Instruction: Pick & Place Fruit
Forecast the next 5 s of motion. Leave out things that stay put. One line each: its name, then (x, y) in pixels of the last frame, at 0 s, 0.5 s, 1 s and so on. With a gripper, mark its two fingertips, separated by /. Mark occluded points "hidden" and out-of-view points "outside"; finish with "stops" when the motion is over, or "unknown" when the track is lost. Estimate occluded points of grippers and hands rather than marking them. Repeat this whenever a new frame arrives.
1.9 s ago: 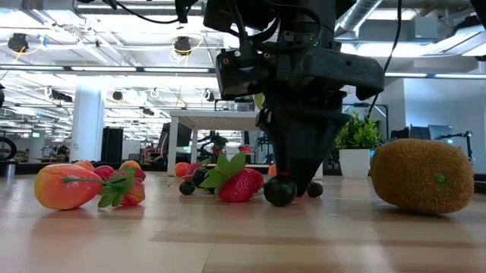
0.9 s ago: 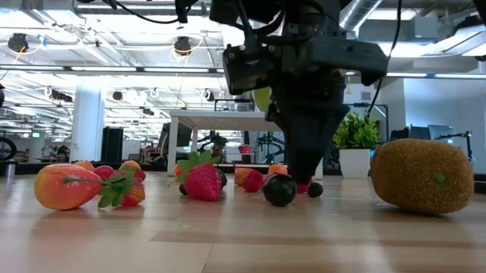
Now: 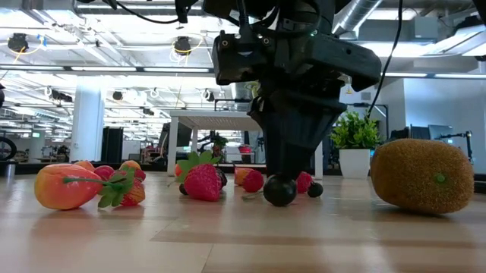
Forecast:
red raspberry: (302, 183) (302, 183) (302, 183) (302, 183) (302, 183) (302, 183) (301, 183) (295, 163) (279, 111) (267, 70) hidden
bright red cherry: hidden hidden hidden (280, 183) (245, 185) (257, 187) stops
robot's right gripper: (286, 180)/(274, 178) (283, 186)/(275, 185) (285, 185)/(279, 184) (276, 142)/(274, 144) (289, 114)/(289, 116) (292, 162)/(297, 166) (294, 183)/(298, 184) (292, 182)/(295, 183) (283, 139)/(285, 143) (260, 53)/(262, 59) (270, 71)/(272, 74)

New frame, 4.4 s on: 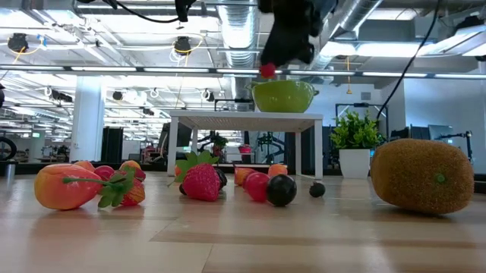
robot's right gripper: (263, 64)/(265, 70) (267, 67)/(270, 70) (288, 81)/(290, 83) (277, 61)/(279, 65) outside outside outside outside (273, 72)/(270, 76) (282, 135)/(279, 137) (273, 159)/(271, 160)

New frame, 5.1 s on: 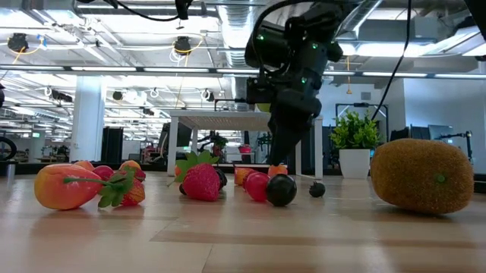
small pink-orange peach: (278, 173) (278, 173) (273, 173) (273, 172) (265, 149) (261, 79) (276, 47) (283, 77) hidden hidden hidden
robot's right gripper: (273, 164)/(271, 164) (276, 180)/(276, 179) (268, 177)/(269, 176) (273, 179)/(273, 178) (272, 175)/(272, 175) (251, 59)/(251, 65) (272, 46)/(275, 49) (278, 89)/(281, 92) (278, 92)/(282, 94) (274, 84)/(282, 90) (261, 3)/(264, 16)

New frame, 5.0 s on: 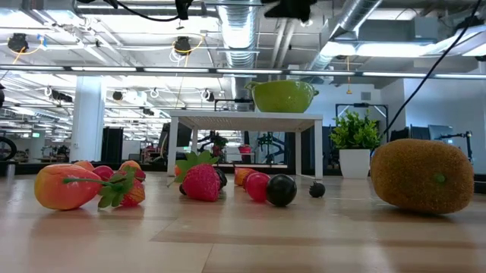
small dark blueberry: (317, 190) (317, 190) (317, 190) (317, 190) (317, 190) (317, 190) (317, 190) (317, 190) (309, 165) (273, 50) (282, 55)
robot's right gripper: (261, 3)/(264, 16) (287, 5)/(280, 25) (314, 96)/(301, 105) (338, 169)/(317, 166) (331, 191)/(309, 185) (321, 189)/(313, 187) (324, 200)/(316, 198) (325, 199)/(317, 198) (319, 187)/(314, 187) (269, 45)/(267, 48) (277, 54)/(277, 56)

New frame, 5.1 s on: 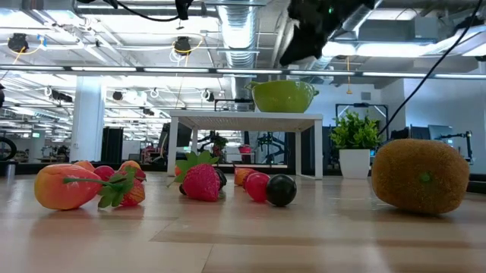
robot's right gripper: (280, 64)/(281, 65) (294, 87)/(296, 88) (301, 99)/(303, 100) (296, 95)/(300, 98) (271, 47)/(274, 52) outside/(259, 3) (241, 36)/(240, 45) (240, 116)/(244, 122) (237, 165)/(245, 167) (238, 187)/(246, 185) (241, 187)/(245, 186)

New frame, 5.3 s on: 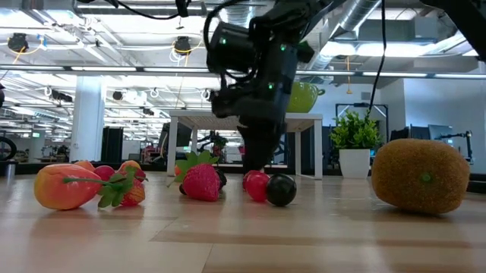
small orange-red fruit: hidden (251, 85) (265, 41) (283, 63) (299, 77) (305, 80) hidden hidden hidden hidden hidden
robot's right gripper: (248, 179)/(250, 178) (242, 75)/(243, 80) (258, 39)/(260, 44) (275, 65)/(277, 68) (293, 80)/(296, 82) (299, 84)/(302, 86) (298, 83)/(304, 87) (288, 74)/(292, 79) (278, 36)/(277, 44) (257, 55)/(255, 64) (265, 150)/(262, 151)

